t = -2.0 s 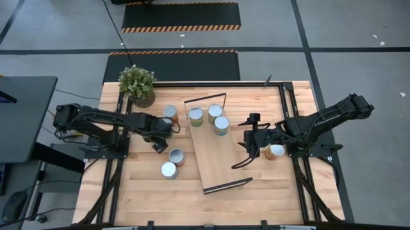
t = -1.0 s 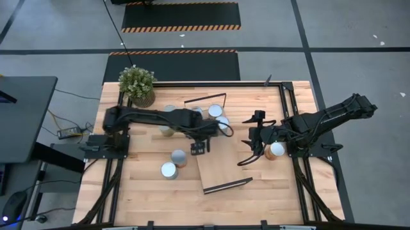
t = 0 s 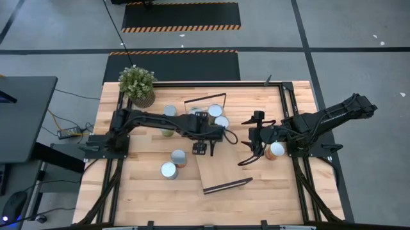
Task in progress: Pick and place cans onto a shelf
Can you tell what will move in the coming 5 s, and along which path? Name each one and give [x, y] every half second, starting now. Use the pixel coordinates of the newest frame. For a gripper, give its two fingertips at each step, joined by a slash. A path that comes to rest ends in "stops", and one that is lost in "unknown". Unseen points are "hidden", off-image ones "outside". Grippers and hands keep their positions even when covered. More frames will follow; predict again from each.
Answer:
robot's left gripper: [204, 125]/[203, 142] [210, 129]/[209, 146] [215, 122]/[216, 139] [201, 122]/[202, 138] [207, 125]/[209, 142] [207, 119]/[210, 135] [195, 130]/[195, 146] [194, 123]/[194, 139] [194, 115]/[193, 130] [185, 103]/[186, 119] [187, 101]/[187, 114]

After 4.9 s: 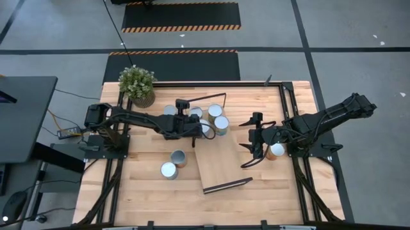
green can with silver lid: hidden hidden hidden hidden [167, 127] hidden hidden hidden [188, 139] hidden hidden
robot's left gripper: [186, 102]/[186, 115] [191, 99]/[193, 113] [188, 101]/[189, 115] [163, 117]/[172, 131] [152, 131]/[163, 142] [160, 122]/[172, 131] [161, 122]/[170, 130] [169, 125]/[177, 135] [190, 139]/[196, 151] [201, 148]/[205, 161] [205, 149]/[207, 162]

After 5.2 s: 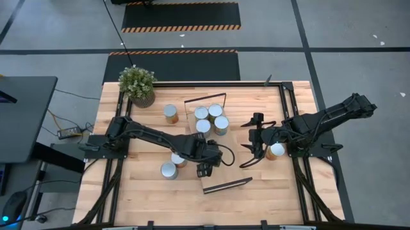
robot's left gripper: [205, 148]/[208, 162] [205, 147]/[208, 161] [206, 146]/[208, 159] [205, 143]/[208, 159] [209, 139]/[213, 157] [214, 143]/[216, 160] [206, 132]/[209, 148] [200, 140]/[200, 156] [181, 147]/[184, 165] [170, 148]/[177, 163] [163, 154]/[170, 168]
robot's right gripper: [241, 144]/[241, 127] [249, 154]/[247, 137] [260, 155]/[260, 138] [261, 156]/[260, 139] [260, 155]/[259, 139] [259, 155]/[258, 139] [258, 155]/[258, 139] [258, 156]/[257, 139] stops

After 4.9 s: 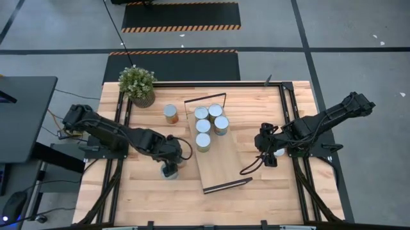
blue can with silver lid: [170, 171] [170, 171] [170, 171] hidden hidden [196, 169] [209, 160] hidden hidden hidden hidden
robot's left gripper: [167, 153]/[174, 168] [150, 163]/[158, 178] [161, 168]/[168, 183] [169, 168]/[176, 181] [171, 175]/[175, 187] [190, 161]/[193, 175] [202, 151]/[206, 163] [215, 150]/[217, 163] [220, 138]/[222, 151] stops

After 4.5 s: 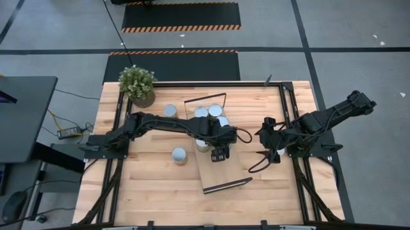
robot's left gripper: [220, 137]/[222, 149] [218, 137]/[220, 150] [218, 137]/[220, 150] [218, 136]/[219, 150] [217, 133]/[220, 149] [218, 129]/[219, 146] [208, 139]/[206, 156] [205, 127]/[207, 145] [192, 120]/[196, 136] [181, 120]/[188, 135] [166, 117]/[175, 131]
robot's right gripper: [256, 153]/[255, 135] [256, 153]/[255, 135] [256, 153]/[255, 135] [256, 153]/[255, 135] [256, 153]/[255, 135] [255, 153]/[254, 136] [251, 151]/[250, 133] [237, 138]/[240, 121] [231, 123]/[236, 108] [226, 123]/[230, 108] [231, 128]/[236, 112]

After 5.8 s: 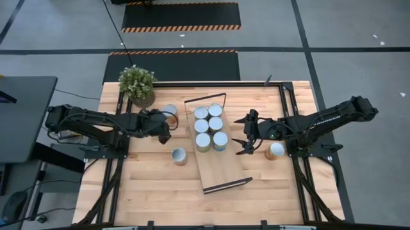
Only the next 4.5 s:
orange can with silver lid: [171, 114] [171, 114] [171, 114] [171, 114] [174, 115] [181, 132] [200, 152] [208, 164] [208, 162] [208, 160]
robot's left gripper: [157, 118]/[168, 129] [155, 116]/[166, 125] [163, 108]/[173, 118] [168, 107]/[177, 118] [170, 108]/[177, 116] [180, 125]/[183, 135] [199, 143]/[201, 157] [208, 157]/[209, 171] stops

